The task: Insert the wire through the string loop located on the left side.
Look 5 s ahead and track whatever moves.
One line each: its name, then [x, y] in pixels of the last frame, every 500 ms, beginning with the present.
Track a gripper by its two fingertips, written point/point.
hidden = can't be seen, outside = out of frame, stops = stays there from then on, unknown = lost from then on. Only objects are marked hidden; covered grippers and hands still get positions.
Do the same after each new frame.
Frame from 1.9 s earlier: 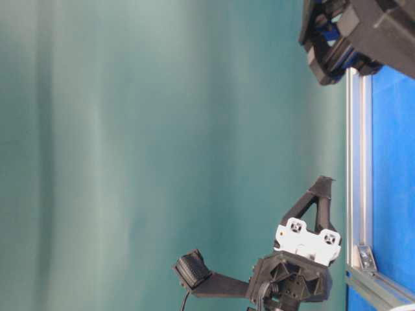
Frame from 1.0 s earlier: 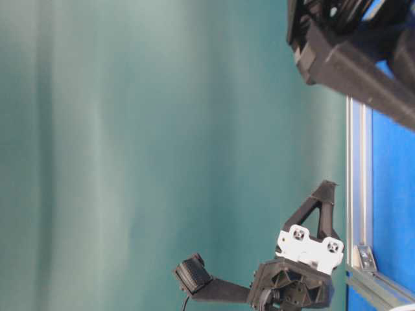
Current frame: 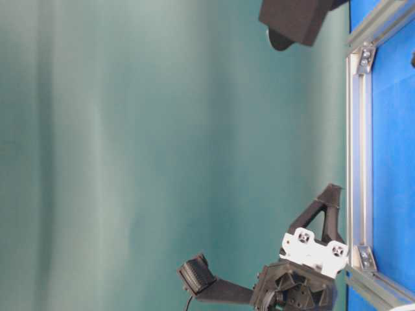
left gripper: [340, 187]/[335, 185] [343, 189]/[338, 186] [344, 190]/[339, 188] [345, 191]/[340, 188] [346, 193]/[341, 190] stops

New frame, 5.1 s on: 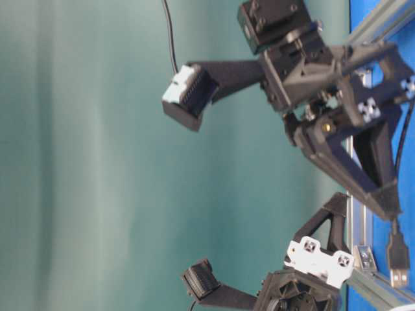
black USB wire: [398, 211] [410, 232] [410, 232] [410, 232] [409, 233] [409, 235] hidden hidden hidden hidden hidden
left gripper: [346, 196]/[341, 193] [346, 196]/[341, 193] [346, 196]/[341, 193] [346, 196]/[341, 193] [346, 196]/[341, 193] [346, 196]/[341, 193] [346, 196]/[341, 193] [345, 206]/[340, 203] [344, 249]/[338, 246] outside outside
right gripper: [396, 217]/[391, 216] [409, 235]/[405, 233] [409, 235]/[405, 233] [409, 235]/[405, 234] [408, 237]/[404, 236] [409, 251]/[405, 249] [414, 307]/[411, 305] outside outside outside outside

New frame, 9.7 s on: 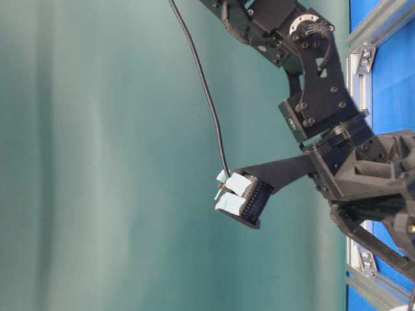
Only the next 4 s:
right gripper: outside outside outside outside outside outside [323, 291]/[317, 287] [280, 278]/[275, 274] [274, 275]/[269, 272]

